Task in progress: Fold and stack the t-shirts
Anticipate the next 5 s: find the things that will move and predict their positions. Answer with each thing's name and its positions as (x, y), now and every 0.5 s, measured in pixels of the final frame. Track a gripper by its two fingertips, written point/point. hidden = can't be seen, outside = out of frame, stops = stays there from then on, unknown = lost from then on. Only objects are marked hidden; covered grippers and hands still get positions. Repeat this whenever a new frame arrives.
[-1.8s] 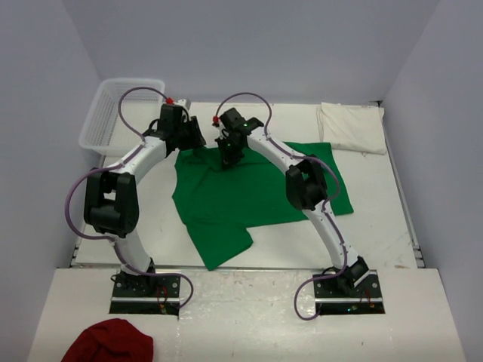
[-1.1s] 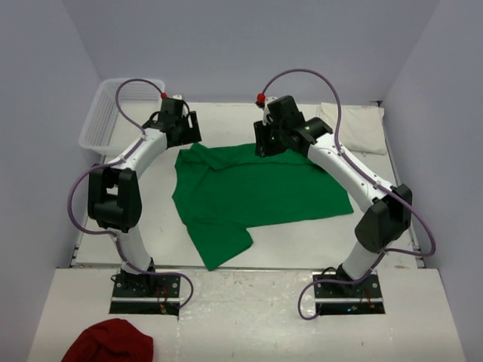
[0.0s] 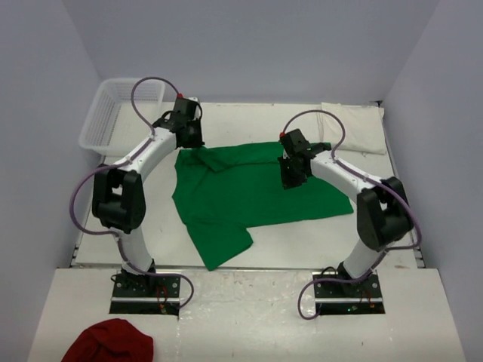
green t-shirt: (251, 192) (251, 192) (251, 192) (251, 192) (248, 193) (241, 195) stops
robot's left gripper: (198, 145)/(200, 145) (193, 156)/(193, 156) (211, 188)/(211, 188) (209, 198)/(209, 198) (209, 198)/(209, 198) (191, 197)/(191, 197) (186, 197)/(186, 197) (194, 171)/(198, 170) (209, 167)/(215, 166) (205, 169)/(211, 168) (202, 170)/(209, 169)
robot's right gripper: (285, 187)/(285, 187) (293, 189)/(293, 189) (290, 189)/(290, 189) (285, 194)/(285, 194) (278, 196)/(278, 196) (277, 196)/(277, 196) (275, 195)/(275, 195) (270, 157)/(277, 157) (285, 154)/(295, 153) (289, 162)/(299, 161) (292, 164)/(302, 164)

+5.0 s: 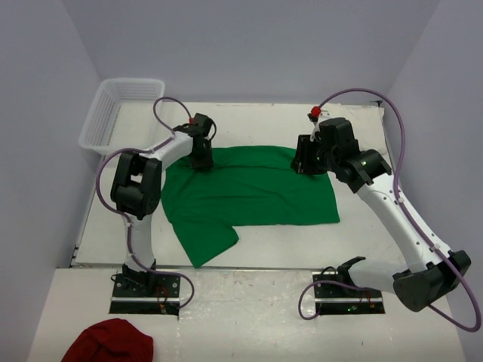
robot's left gripper: (202, 170)/(209, 169) (205, 167)/(205, 167) (210, 156)/(210, 156) (215, 145)/(220, 144) (205, 162)/(211, 162) (205, 172)/(210, 173) (208, 172)/(213, 173) (210, 171)/(215, 171) (213, 171)/(213, 171) (222, 172)/(222, 172) (217, 183)/(220, 183)

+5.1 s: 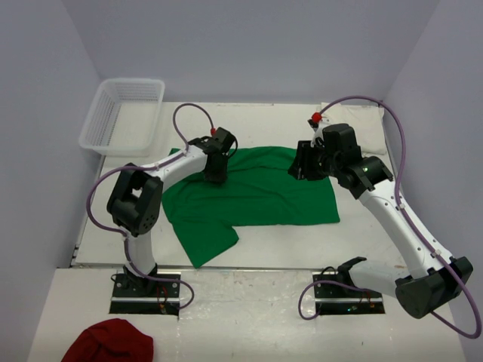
robot's left gripper: (215, 182)/(221, 183) (200, 167)/(211, 167) (185, 175)/(194, 171) (181, 175)/(190, 171) (178, 178)/(187, 174) (179, 175)/(187, 171) (186, 171)/(192, 168) (187, 169)/(191, 167) (187, 165)/(192, 162) (181, 184)/(186, 181) (178, 185)/(182, 183)
robot's right gripper: (289, 170)/(299, 170) (289, 170)/(299, 170) (290, 171)/(299, 171) (291, 173)/(300, 172) (290, 173)/(299, 172) (290, 173)/(299, 172) (290, 174)/(299, 173) (289, 174)/(298, 173) (289, 174)/(298, 173) (288, 174)/(297, 173) (254, 183)/(262, 182)

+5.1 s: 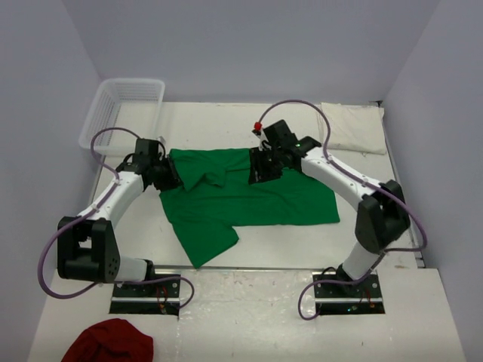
robot's left gripper: (178, 185)/(182, 183) (178, 177)/(183, 175) (179, 173)/(184, 171) (179, 166)/(185, 164) (180, 163)/(186, 162) (181, 168)/(186, 166) (188, 181)/(188, 181) (188, 177)/(188, 177) stops
robot's right gripper: (250, 182)/(258, 181) (215, 171)/(223, 169) (218, 182)/(225, 180) (217, 182)/(225, 181) (220, 184)/(222, 184) (219, 182)/(219, 182) (218, 181)/(218, 181) (218, 175)/(218, 175) (220, 175)/(220, 175) (219, 165)/(219, 165) (219, 161)/(226, 160)

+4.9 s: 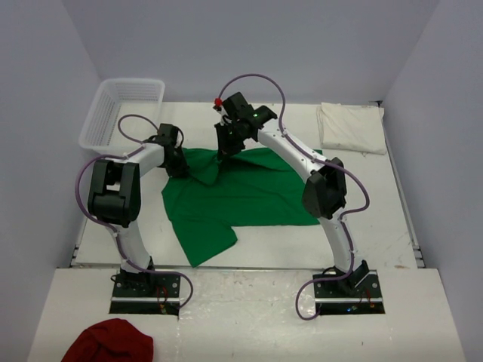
robot's left gripper: (186, 176)/(186, 176) (186, 170)/(186, 170) (210, 176)/(211, 176) (216, 181)/(219, 181) (215, 179)/(218, 179) (215, 179)/(215, 179) (203, 174)/(203, 174) (192, 188)/(198, 187) (200, 191)/(205, 191) (201, 189)/(205, 189) (199, 185)/(199, 185)
robot's right gripper: (219, 158)/(220, 158) (229, 185)/(239, 183) (243, 160)/(254, 158) (274, 157)/(287, 156) (276, 166)/(288, 164) (275, 168)/(288, 166) (275, 168)/(288, 167) (280, 168)/(293, 166) (285, 170)/(298, 168) (286, 171)/(298, 170) (284, 174)/(296, 173)

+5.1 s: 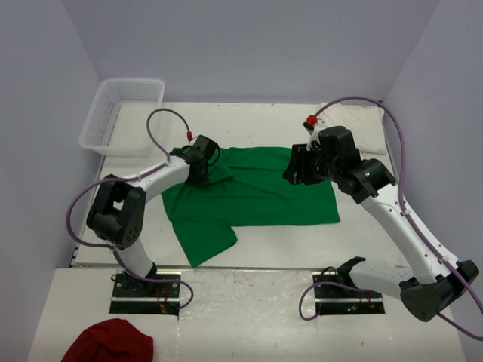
robot's left gripper: (198, 183)/(198, 183) (188, 187)/(188, 187) (164, 193)/(187, 192) (196, 171)/(196, 171) (218, 156)/(218, 156) (226, 153)/(226, 153) (223, 157)/(223, 157) (224, 159)/(224, 159) stops
robot's right gripper: (284, 174)/(296, 173) (283, 175)/(295, 173) (282, 176)/(294, 174) (306, 171)/(306, 171) (299, 168)/(317, 173) (305, 155)/(318, 160) (308, 147)/(321, 151) (310, 151)/(322, 155) (307, 153)/(317, 156) (308, 150)/(318, 154) (310, 152)/(324, 158)

